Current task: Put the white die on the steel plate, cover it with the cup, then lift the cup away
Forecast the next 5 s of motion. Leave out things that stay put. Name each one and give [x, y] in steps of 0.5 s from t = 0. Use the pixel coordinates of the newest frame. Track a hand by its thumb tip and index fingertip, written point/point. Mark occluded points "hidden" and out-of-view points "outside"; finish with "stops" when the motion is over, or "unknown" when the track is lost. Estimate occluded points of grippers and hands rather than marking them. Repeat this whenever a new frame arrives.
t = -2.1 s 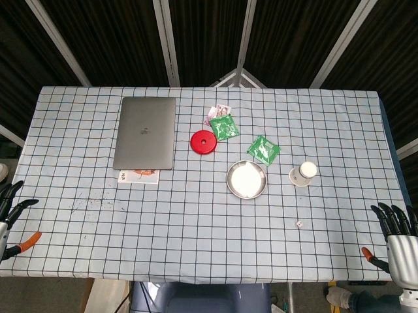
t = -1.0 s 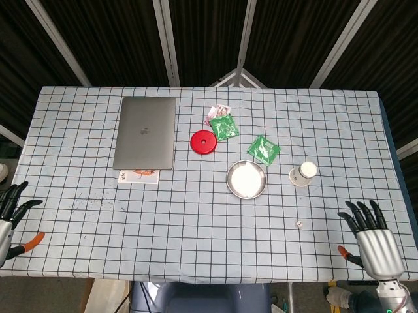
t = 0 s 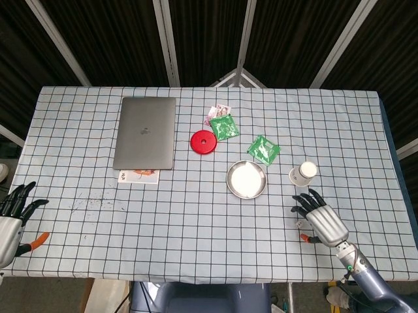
small white die: [299, 224] [299, 224] [299, 224] [299, 223] [299, 222] [299, 222] [287, 219] [258, 204] [245, 186] [245, 179] [246, 177]
left robot hand: [48, 233]/[48, 202] [52, 234]/[52, 202] [55, 235]/[56, 203] [57, 235]/[59, 204] [57, 235]/[59, 204] [58, 235]/[60, 204] [56, 234]/[58, 203] [53, 231]/[55, 200] [48, 229]/[49, 197] stops
right robot hand: [301, 235]/[291, 210] [300, 231]/[296, 217] [300, 230]/[297, 219] [298, 228]/[296, 218] [298, 226]/[297, 218] [298, 226]/[296, 218] [286, 223]/[284, 216] [257, 208]/[253, 201] [245, 190]/[242, 183] [246, 185]/[242, 175] [250, 186]/[241, 173]

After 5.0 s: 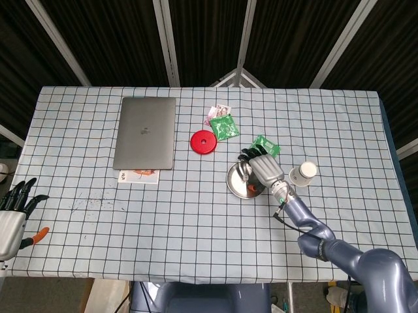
white paper cup: [303, 174] [303, 174] [303, 174] [303, 174] [303, 174] [303, 174] [304, 175] [301, 175] [278, 172] [257, 173] [253, 173]
left robot hand: [48, 228]/[49, 197] [50, 230]/[51, 198] [52, 231]/[53, 200] [53, 231]/[54, 200] [54, 231]/[56, 200] [56, 231]/[58, 200] [56, 232]/[60, 200] [56, 232]/[59, 201] [48, 231]/[51, 200] [45, 228]/[47, 197] [46, 226]/[46, 195]
right robot hand: [250, 186]/[241, 173] [266, 171]/[258, 138] [291, 177]/[286, 147] [299, 179]/[295, 151] [304, 182]/[302, 159] [305, 180]/[304, 161] [306, 180]/[305, 163] [303, 181]/[301, 163] [281, 178]/[277, 161] [260, 179]/[254, 162] [255, 179]/[250, 162]

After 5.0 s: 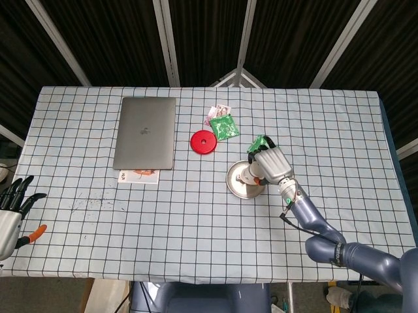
white paper cup: [253, 173] [251, 172] [246, 175] [245, 175] [242, 171] [244, 172] [251, 177] [242, 189] [236, 180] [245, 172] [244, 183]
right robot hand: [255, 179]/[250, 162] [254, 178]/[249, 161] [248, 181]/[243, 164] [247, 181]/[242, 164] [244, 177]/[239, 161] [247, 178]/[242, 162] [253, 184]/[247, 167] [244, 196]/[236, 180] [240, 186]/[233, 170] [248, 179]/[242, 162] [246, 191]/[239, 174]

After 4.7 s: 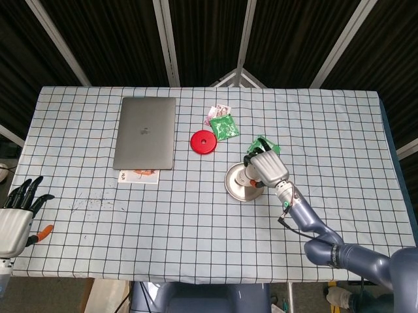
white paper cup: [249, 175] [241, 188] [239, 185] [245, 177] [247, 185] [244, 192] [238, 186] [243, 174] [272, 160] [300, 163] [304, 168]
round steel plate: [245, 182] [243, 187] stops
right robot hand: [251, 182]/[246, 165] [243, 197]/[234, 180] [240, 193]/[233, 176] [247, 184]/[241, 168] [249, 193]/[242, 177] [246, 200]/[238, 184] [240, 194]/[233, 178] [245, 182]/[240, 166] [273, 167]/[271, 150] [300, 168]/[299, 152] [302, 178]/[297, 150]

